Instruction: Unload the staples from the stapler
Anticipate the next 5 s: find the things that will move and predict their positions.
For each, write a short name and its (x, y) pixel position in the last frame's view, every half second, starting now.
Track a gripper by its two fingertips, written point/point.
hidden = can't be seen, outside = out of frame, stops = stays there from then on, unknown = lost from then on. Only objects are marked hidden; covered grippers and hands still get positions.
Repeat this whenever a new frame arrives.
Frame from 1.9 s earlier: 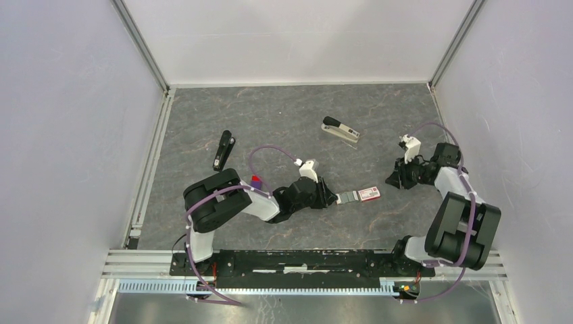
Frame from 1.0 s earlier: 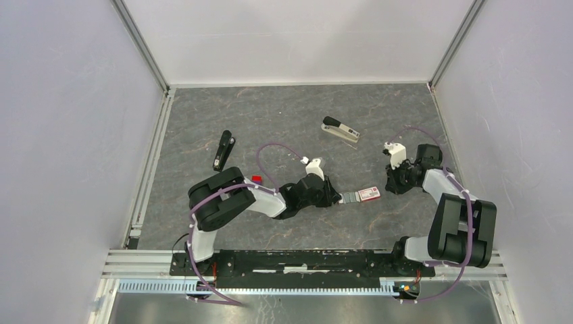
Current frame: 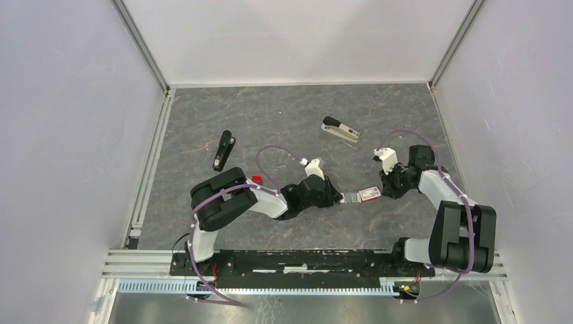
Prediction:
robot's left gripper: (339, 196)/(341, 196) (339, 197)/(341, 196) (339, 197)/(341, 196) (338, 197)/(341, 196) (338, 197)/(341, 196) (338, 197)/(341, 196) (338, 197)/(341, 196) (338, 197)/(341, 197) (338, 197)/(345, 196) (327, 197)/(338, 202) (329, 199)/(340, 211)
robot's right gripper: (383, 193)/(383, 192) (381, 199)/(382, 199) (382, 198)/(386, 193) (378, 205)/(377, 182) (372, 207)/(367, 186) (372, 205)/(369, 190) (372, 207)/(369, 195) stops

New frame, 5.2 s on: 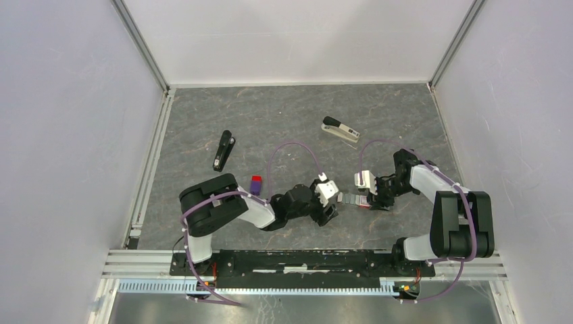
robot's left gripper: (328, 197)/(338, 213) (337, 190)/(342, 208) (341, 191)/(343, 207) (343, 192)/(344, 203) (342, 195)/(344, 206) (342, 195)/(344, 205) (344, 195)/(346, 205) stops
robot's right gripper: (369, 208)/(368, 197) (368, 208)/(367, 197) (368, 209)/(366, 198) (368, 209)/(366, 197) (367, 208)/(366, 197) (366, 207)/(365, 196) (366, 207)/(364, 195) (372, 198)/(373, 182) (386, 196)/(390, 191) stops

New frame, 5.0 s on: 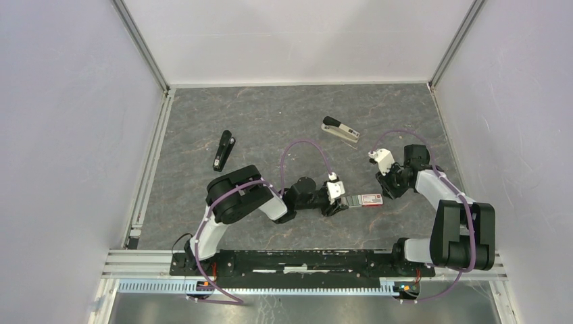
robot's left gripper: (346, 198)/(349, 207) (347, 198)/(349, 208) (347, 198)/(350, 208) (346, 198)/(349, 208) (346, 199)/(349, 209) (348, 199)/(351, 209) (349, 199)/(351, 209) (349, 199)/(352, 209) (350, 199)/(354, 208) (353, 197)/(359, 210) (347, 186)/(359, 201)

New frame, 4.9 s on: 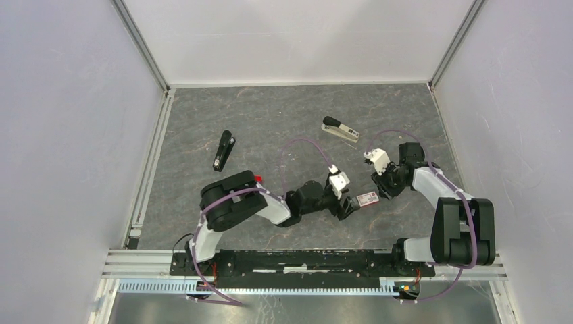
robot's left gripper: (349, 190)/(359, 206) (334, 193)/(344, 197) (337, 206)/(344, 204) (344, 205)/(349, 204) (349, 203)/(351, 203) (350, 203)/(351, 203) (352, 202)/(353, 202) (353, 202)/(354, 201) (343, 201)/(348, 200) (349, 204)/(349, 204) (359, 204)/(359, 204)

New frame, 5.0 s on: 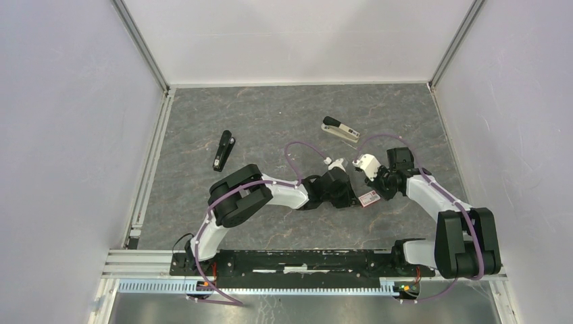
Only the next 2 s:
robot's left gripper: (359, 204)/(359, 204) (340, 202)/(342, 202) (278, 146)/(301, 152) (227, 130)/(251, 131) (220, 127)/(243, 129)
robot's right gripper: (377, 194)/(379, 191) (386, 191)/(391, 187) (389, 156)/(409, 137) (389, 125)/(414, 105) (388, 124)/(414, 103)

